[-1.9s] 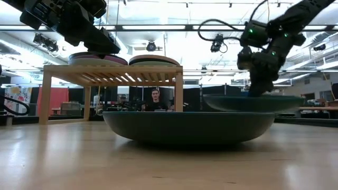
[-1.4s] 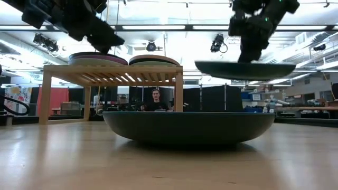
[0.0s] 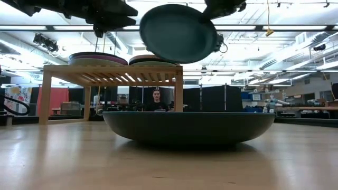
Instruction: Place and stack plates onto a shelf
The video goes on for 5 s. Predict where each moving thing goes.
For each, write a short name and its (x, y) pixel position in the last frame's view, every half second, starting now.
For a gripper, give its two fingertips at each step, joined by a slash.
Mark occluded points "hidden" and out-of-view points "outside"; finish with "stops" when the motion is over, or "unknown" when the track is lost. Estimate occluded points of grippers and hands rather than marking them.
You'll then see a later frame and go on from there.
dark teal plate: (178, 34) (172, 32) (166, 30) (162, 29) (159, 28) (158, 28) (158, 28) (158, 28) (162, 16) hidden (126, 1)
robot's left gripper: (136, 21)/(137, 12) (131, 27)/(135, 21) (129, 28)/(134, 23) (129, 29)/(133, 23) (130, 27)/(131, 26) (130, 28)/(130, 27) (130, 28)/(130, 27) (130, 29)/(130, 28) (133, 26)/(133, 25) outside outside
robot's right gripper: (201, 21)/(201, 21) (192, 23)/(192, 23) (194, 21)/(195, 21) (187, 15)/(187, 15) (185, 14)/(186, 14) (181, 12)/(183, 12) (176, 10)/(185, 12) outside outside (239, 7)/(237, 17) (236, 24)/(233, 34)

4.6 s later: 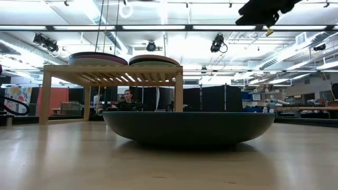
dark teal plate: hidden (126, 1) (118, 28) (112, 47) (111, 50) (110, 50) (109, 50) (105, 52) (100, 55) stops
robot's left gripper: outside outside (93, 22)/(94, 22) (95, 46)/(95, 45) (93, 46)/(94, 46) (92, 46)/(93, 46) (92, 46)/(93, 46) (90, 47)/(94, 45) (89, 48)/(95, 45) (90, 47)/(96, 44) (91, 14)/(94, 9)
robot's right gripper: (238, 13)/(236, 23) (236, 24)/(233, 34) (233, 27)/(230, 37) stops

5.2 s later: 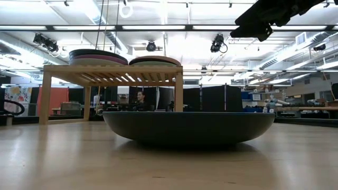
dark teal plate: (189, 128) (189, 128) (189, 128) (189, 128) (189, 128) (189, 128) (189, 128) (189, 128) (195, 128) (206, 128) (217, 128)
robot's left gripper: outside (95, 5)/outside (107, 19)/(101, 9) (105, 36)/(99, 27) (104, 35)/(99, 26) (105, 36)/(99, 27) stops
robot's right gripper: (234, 25)/(230, 36) (234, 25)/(230, 36) (234, 25)/(230, 36) (228, 4)/(225, 21) outside (188, 2)/(190, 17) (180, 52)/(182, 63) (193, 106)/(195, 109) (207, 127)/(207, 130) (206, 128)/(206, 129) (210, 126)/(210, 127)

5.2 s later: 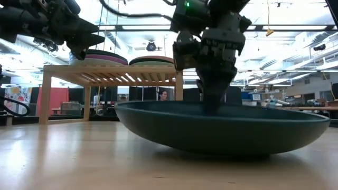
dark teal plate: (222, 128) (198, 80) (157, 14) (149, 4) (157, 23) (160, 41) (158, 51) (155, 52) (155, 52) (154, 55) (154, 57)
robot's right gripper: (205, 118)/(205, 118) (189, 77)/(189, 77) (161, 27)/(161, 28) (158, 6)/(158, 6) (172, 23)/(172, 24) (179, 44)/(179, 44) (176, 55)/(176, 55) (174, 55)/(174, 56) (173, 55)/(174, 56) (172, 53)/(175, 56) (168, 49)/(173, 55)

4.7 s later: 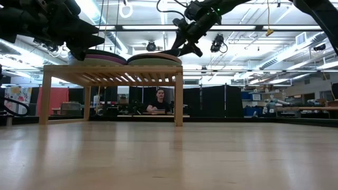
robot's left gripper: (104, 40)/(98, 31) (104, 40)/(98, 31) (104, 40)/(98, 31) (105, 36)/(99, 29) (98, 35)/(91, 30) (92, 31)/(85, 26) (92, 32)/(85, 26) (92, 31)/(85, 26) (92, 32)/(85, 26) (93, 28)/(86, 22) (94, 25)/(88, 20)
robot's right gripper: (170, 51)/(174, 55) (170, 52)/(175, 57) (172, 49)/(176, 55) (189, 15)/(191, 23) outside outside/(248, 3) (269, 2)/(262, 15) (274, 16)/(265, 27) (268, 34)/(260, 43) (264, 44)/(258, 52) (264, 43)/(258, 52)

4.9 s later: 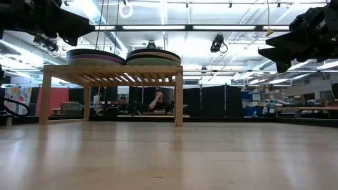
robot's left gripper: (95, 28)/(89, 22) (84, 21)/(77, 15) (80, 28)/(73, 22) (80, 28)/(73, 22) (87, 38)/(80, 33) (87, 44)/(81, 41) (90, 49)/(86, 46) (91, 46)/(86, 43) (90, 43)/(86, 40) stops

